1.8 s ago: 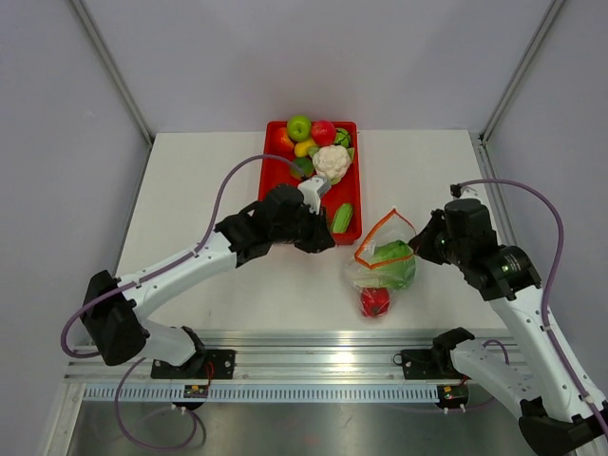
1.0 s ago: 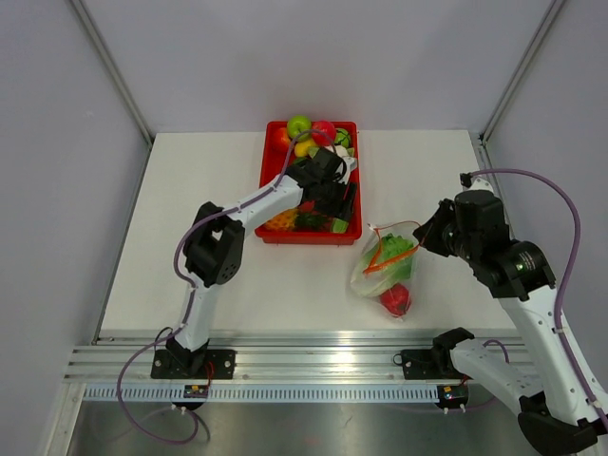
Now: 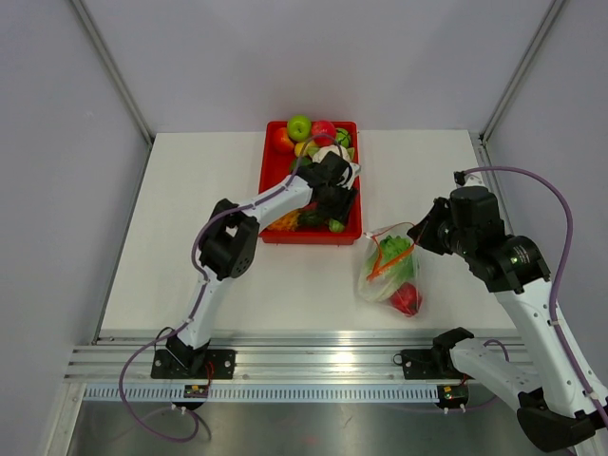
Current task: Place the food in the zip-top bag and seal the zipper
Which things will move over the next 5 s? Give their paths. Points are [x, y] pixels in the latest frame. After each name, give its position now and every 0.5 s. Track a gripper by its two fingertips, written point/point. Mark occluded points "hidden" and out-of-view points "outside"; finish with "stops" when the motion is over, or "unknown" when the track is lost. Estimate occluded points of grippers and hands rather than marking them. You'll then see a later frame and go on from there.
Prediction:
clear zip-top bag with orange zipper: [390, 269] [390, 266] [382, 258] [377, 255] [372, 254] [373, 254] [381, 252] [385, 253] [379, 265] stops
light green cucumber: [339, 217] [336, 178] [344, 187] [348, 205] [351, 223] [357, 237] [364, 240] [369, 243] [369, 250] [365, 252] [367, 255]
green and white lettuce: [388, 267] [389, 265] [378, 259] [373, 256] [369, 255] [370, 256] [378, 254] [382, 252] [379, 261] [375, 263] [374, 268]
red bell pepper: [406, 299] [406, 296] [398, 286] [393, 283] [389, 283] [390, 283] [401, 275] [403, 273] [393, 292] stops
robot's left gripper: [333, 216]/[345, 222] [325, 176]/[339, 182] [338, 197]/[349, 202] [342, 207]/[351, 212] [350, 226]/[358, 233] [350, 239]/[358, 247] [361, 239]/[369, 245] [370, 241]/[378, 244] [368, 254]/[378, 259] [360, 259]/[373, 264] [364, 260]/[372, 264]
robot's right gripper: [411, 232]/[411, 232] [395, 225]/[395, 225] [388, 219]/[388, 219] [385, 212]/[385, 212] [384, 213]/[384, 213] [385, 213]/[385, 213] [374, 215]/[374, 215] [371, 216]/[371, 216] [369, 217]/[369, 217] [370, 217]/[370, 217] [367, 223]/[367, 223]

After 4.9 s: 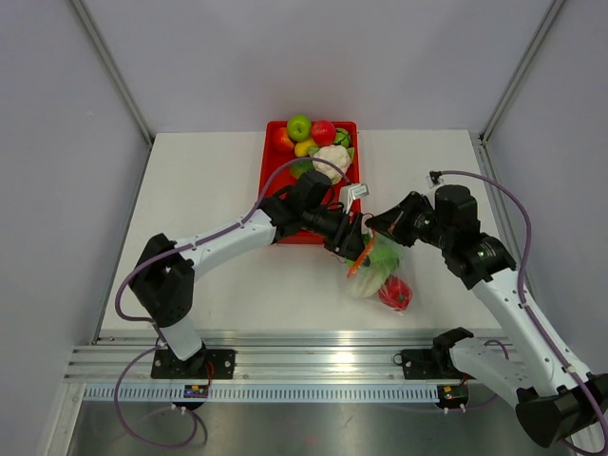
clear zip-top bag with orange zipper: [378, 267] [374, 265] [370, 266] [364, 264] stops
light green cucumber: [367, 254] [369, 259] [365, 262] [358, 265] [354, 264] [352, 263] [352, 263] [352, 263] [354, 263] [359, 262] [367, 266]
green and white lettuce: [374, 267] [371, 270] [367, 268] [358, 267] [356, 265] stops
red bell pepper: [395, 293] [391, 291] [387, 291] [380, 290] stops
robot's left gripper: [363, 259]/[370, 263] [364, 266]/[373, 271] [358, 263]/[372, 272] [347, 258]/[365, 271] [335, 256]/[356, 273] [325, 253]/[341, 265] [301, 254]/[315, 258] [320, 255]/[329, 255] [321, 259]/[328, 259] [333, 258]/[333, 258] [349, 253]/[349, 253]

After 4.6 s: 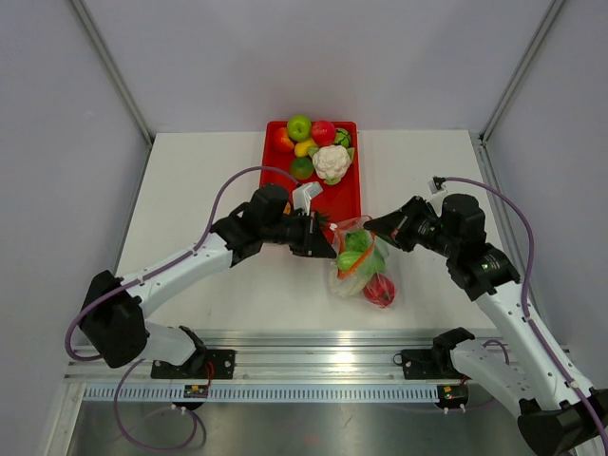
light green cucumber: [360, 262] [369, 267] [372, 268] [367, 270] [368, 270] [367, 270] [370, 270] [374, 268] [375, 271] stops
robot's left gripper: [336, 255]/[336, 255] [351, 258]/[351, 258] [352, 261]/[363, 263] [331, 253]/[351, 262] [328, 262]/[330, 262] [332, 263]/[341, 265] [335, 265]/[348, 267] [348, 271]/[348, 271] [345, 262]/[345, 262] [331, 270]/[347, 272] [342, 279]/[353, 277]

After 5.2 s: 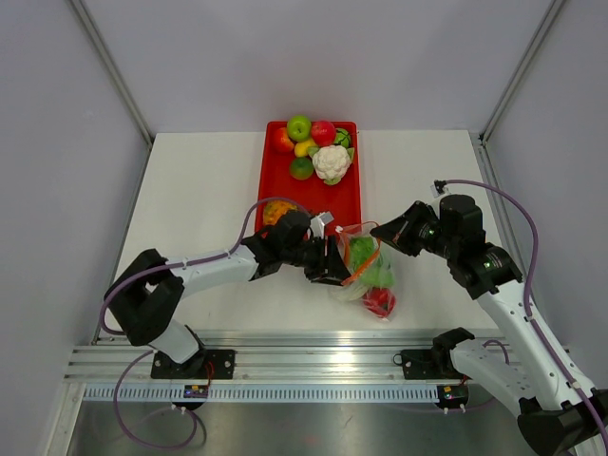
clear zip-top bag with orange zipper: [363, 269] [367, 269] [360, 267] [360, 261] [358, 266] [354, 267] [349, 260] [355, 260] stops
light green cucumber: [374, 275] [379, 277] [371, 276] [372, 271] [371, 275] [366, 275] [365, 265] [369, 261] stops
red bell pepper: [379, 300] [378, 303] [363, 303] [365, 301] [362, 305] [360, 304] [370, 292] [382, 284] stops
robot's left gripper: [345, 282]/[353, 280] [344, 275]/[344, 275] [340, 264]/[340, 264] [346, 248]/[346, 248] [343, 258]/[358, 261] [307, 206]/[324, 211] [325, 235]/[330, 237] [337, 232]/[337, 232] [339, 224]/[339, 224] [310, 203]/[326, 214] [295, 231]/[304, 255]
robot's right gripper: [373, 231]/[373, 231] [377, 233]/[377, 233] [382, 235]/[382, 235] [385, 224]/[385, 224] [383, 240]/[383, 240] [374, 238]/[374, 238] [360, 214]/[360, 214] [360, 203]/[371, 204] [356, 234]/[379, 230] [368, 235]/[368, 235] [368, 231]/[368, 231]

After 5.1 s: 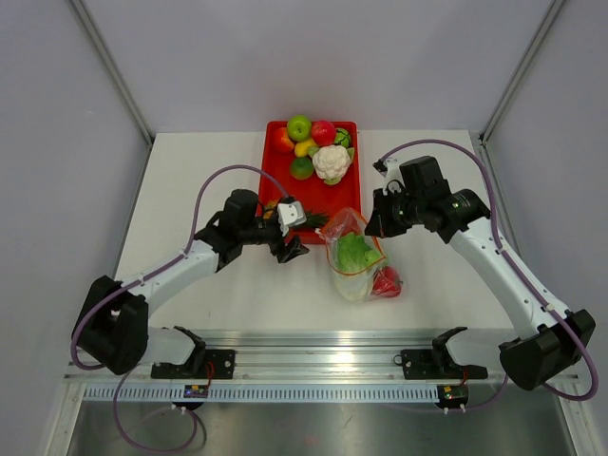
clear zip-top bag with orange zipper: [358, 257] [358, 257] [358, 257] [350, 256] [333, 257] [333, 257] [335, 255] [343, 252] [348, 254] [345, 255] [338, 254]
light green cucumber: [371, 258] [371, 258] [371, 258] [363, 260] [345, 262] [344, 262] [346, 260] [357, 251] [360, 247] [357, 251] [353, 254]
green and white lettuce: [352, 264] [352, 264] [352, 264] [340, 264] [321, 264] [321, 265] [325, 266] [334, 264] [338, 263] [334, 265] [328, 265]
red bell pepper: [385, 282] [385, 282] [385, 282] [366, 288] [342, 292] [344, 291] [351, 288] [367, 277] [371, 274] [366, 276] [360, 277]
robot's left gripper: [302, 226]/[309, 249] [314, 221]/[318, 243] [322, 233]/[323, 243] [326, 219]/[327, 220] [318, 233]/[318, 233] [316, 232]/[316, 233] [316, 232]/[316, 233] [305, 236]/[306, 237] stops
robot's right gripper: [367, 231]/[367, 231] [365, 233]/[365, 233] [364, 233]/[364, 233] [371, 237]/[390, 231] [379, 265]/[398, 255] [360, 267]/[375, 252] [355, 253]/[355, 253] [381, 238]/[381, 238] [398, 234]/[398, 234] [398, 242]/[399, 241] [370, 238]/[384, 221]

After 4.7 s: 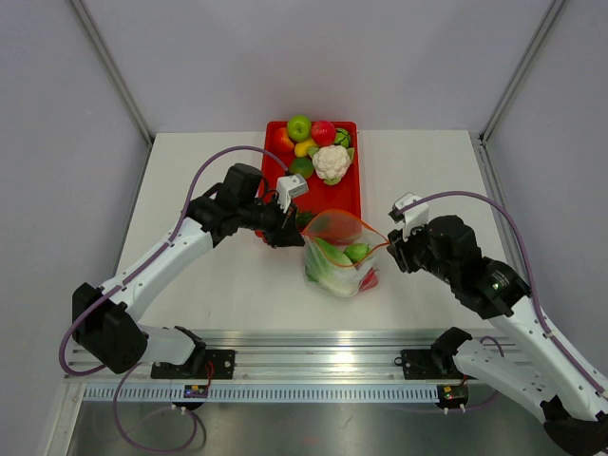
clear zip-top bag with orange zipper: [343, 255] [335, 254] [333, 255] [329, 257] [326, 258] [327, 257] [326, 257] [324, 260] [327, 256] [330, 252] [330, 251]
light green cucumber: [355, 253] [351, 255] [348, 255] [343, 255] [339, 255] [339, 254] [338, 253] [337, 256] [340, 254] stops
green and white lettuce: [332, 266] [326, 265] [323, 266] [320, 268] [317, 270] [317, 269] [317, 268] [315, 271] [317, 268] stops
red bell pepper: [364, 277] [359, 277] [356, 275] stops
robot's left gripper: [304, 241]/[304, 241] [304, 239]/[305, 239] [303, 243]/[304, 243] [303, 242]/[304, 244] [288, 239]/[295, 261] [281, 231]/[293, 255] [274, 231]/[288, 255] [273, 237]/[286, 258] [275, 238]/[287, 258] [276, 231]/[289, 253] [274, 232]/[288, 256]
robot's right gripper: [388, 247]/[398, 239] [359, 233]/[372, 216] [330, 224]/[340, 210] [323, 216]/[323, 216] [326, 219]/[326, 219] [324, 223]/[324, 222] [321, 229]/[328, 217] [324, 214]/[334, 198] [321, 233]/[327, 221] [327, 218]/[327, 218] [333, 218]/[333, 218]

